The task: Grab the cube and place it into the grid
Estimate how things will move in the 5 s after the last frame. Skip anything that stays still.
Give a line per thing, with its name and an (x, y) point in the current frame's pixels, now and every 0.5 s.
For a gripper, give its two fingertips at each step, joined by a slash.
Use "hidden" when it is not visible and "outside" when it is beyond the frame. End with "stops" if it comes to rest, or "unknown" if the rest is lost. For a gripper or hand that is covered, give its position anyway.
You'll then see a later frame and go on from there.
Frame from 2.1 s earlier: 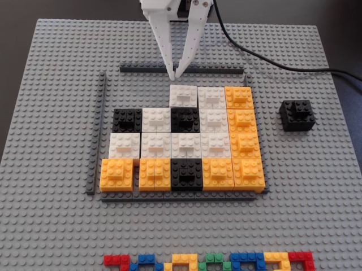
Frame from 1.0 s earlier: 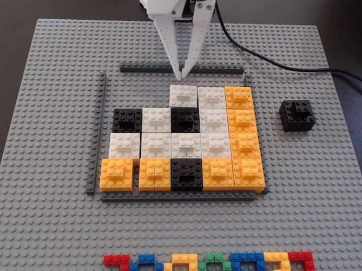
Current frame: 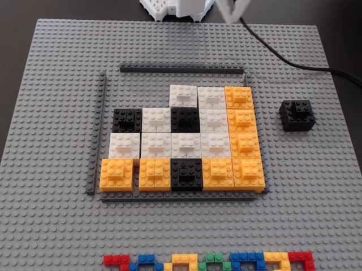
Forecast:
black lego cube: (298, 115) (298, 115) (298, 115) (298, 115) (298, 115) (298, 115) (297, 116) (300, 102) (305, 78) (272, 57) (200, 60)
white robot gripper: (228, 23)/(233, 21) (271, 36)/(276, 33) (289, 57)/(301, 53) (292, 82)/(315, 78) (294, 108)/(329, 103) (291, 111)/(321, 107) (291, 113)/(313, 110) (295, 98)/(314, 95) (299, 74)/(320, 70) (262, 47)/(286, 43) (189, 48)/(212, 47)

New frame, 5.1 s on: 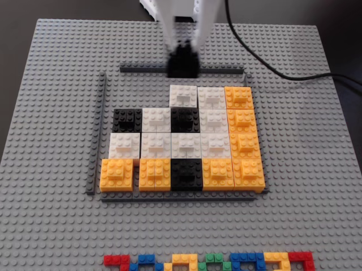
black lego cube: (183, 62) (140, 69) (148, 84) (148, 89) (151, 92) (154, 95) (156, 98) stops
white robot gripper: (172, 50)/(195, 49) (131, 61)/(150, 63) (139, 75)/(158, 77) (139, 82)/(158, 84) (142, 85)/(161, 87) (144, 89)/(164, 91) (146, 92)/(166, 93) (147, 93)/(169, 94) (147, 92)/(172, 94) (147, 86)/(172, 89) (145, 61)/(172, 64)

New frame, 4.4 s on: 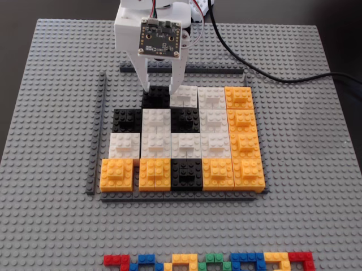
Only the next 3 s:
white robot gripper: (147, 91)/(172, 94) (145, 66)/(172, 69) (144, 51)/(171, 54) outside (173, 24)/(179, 21) (175, 47)/(181, 45) (178, 70)/(183, 68)

